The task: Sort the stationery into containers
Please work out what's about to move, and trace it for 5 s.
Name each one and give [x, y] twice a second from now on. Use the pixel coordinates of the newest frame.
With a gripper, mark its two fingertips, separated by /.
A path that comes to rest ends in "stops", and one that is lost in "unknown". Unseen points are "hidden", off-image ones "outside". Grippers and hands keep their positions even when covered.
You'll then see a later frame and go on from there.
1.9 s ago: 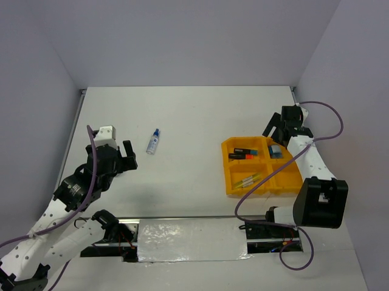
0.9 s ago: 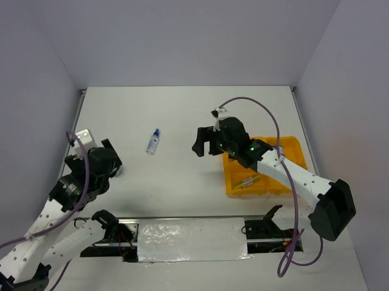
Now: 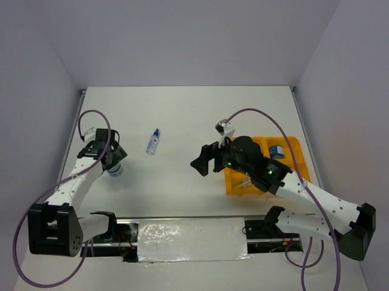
blue jar with white label: [115, 169] [115, 168] [124, 163] [144, 157] [144, 153] [144, 151] [145, 150] hidden hidden hidden [294, 152]
robot's left gripper: [102, 170]/[119, 157] [105, 169]/[118, 159] [113, 167]/[125, 157] [138, 164]/[141, 153] [143, 160]/[144, 149] [144, 159]/[144, 147] [134, 137]/[144, 123] [114, 146]/[135, 143] [112, 155]/[133, 154] [110, 155]/[131, 153] [108, 155]/[130, 153]
robot's right gripper: [191, 163]/[207, 154] [186, 170]/[202, 160] [184, 173]/[199, 163] [164, 173]/[181, 169] [143, 160]/[162, 156] [140, 157]/[157, 152] [165, 149]/[181, 145] [278, 138]/[292, 149] [291, 144]/[301, 158] [292, 140]/[299, 156] [294, 141]/[298, 158]

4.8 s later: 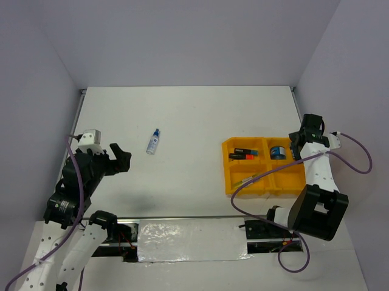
blue jar with white label: [297, 152] [291, 151] [289, 150] [289, 151] [289, 151] hidden hidden hidden [289, 151] stops
clear bottle with blue cap: [153, 142] [153, 142] [153, 142] [153, 142] [153, 142] [153, 142] [153, 142] [160, 144] [172, 147] [182, 148] [193, 148]
robot's left gripper: [108, 155]/[130, 153] [108, 155]/[129, 153] [108, 155]/[129, 153] [108, 155]/[129, 153] [108, 155]/[129, 153] [120, 156]/[140, 152] [139, 149]/[156, 144] [149, 147]/[154, 146] [177, 153]/[182, 153] [193, 156]/[195, 158] [193, 158]/[195, 160]
robot's right gripper: [294, 142]/[299, 158] [290, 142]/[294, 158] [287, 140]/[291, 156] [286, 141]/[290, 157] [287, 135]/[292, 154] [248, 108]/[264, 120] [221, 154]/[238, 150] [222, 159]/[238, 154] [215, 154]/[226, 155] [194, 147]/[206, 149] [188, 144]/[192, 144]

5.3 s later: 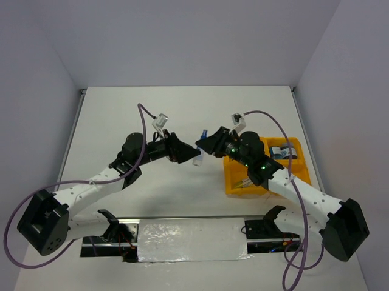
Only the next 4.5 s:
clear bottle with blue cap: [200, 149] [270, 159] [286, 169] [288, 173] [288, 176] [288, 179] stops
robot's left gripper: [191, 146]/[199, 151] [145, 148]/[165, 149] [126, 156]/[148, 159] [127, 156]/[148, 159] [127, 156]/[148, 159] [126, 156]/[148, 159] [103, 156]/[126, 151] [65, 155]/[92, 145] [39, 179]/[66, 168] unknown
robot's right gripper: [198, 141]/[202, 142] [282, 145]/[287, 151] [290, 160]/[294, 167] [293, 165]/[296, 172] [294, 167]/[298, 174] [292, 163]/[300, 178] [258, 135]/[276, 144] [283, 150]/[308, 149] [302, 179]/[328, 179] unknown

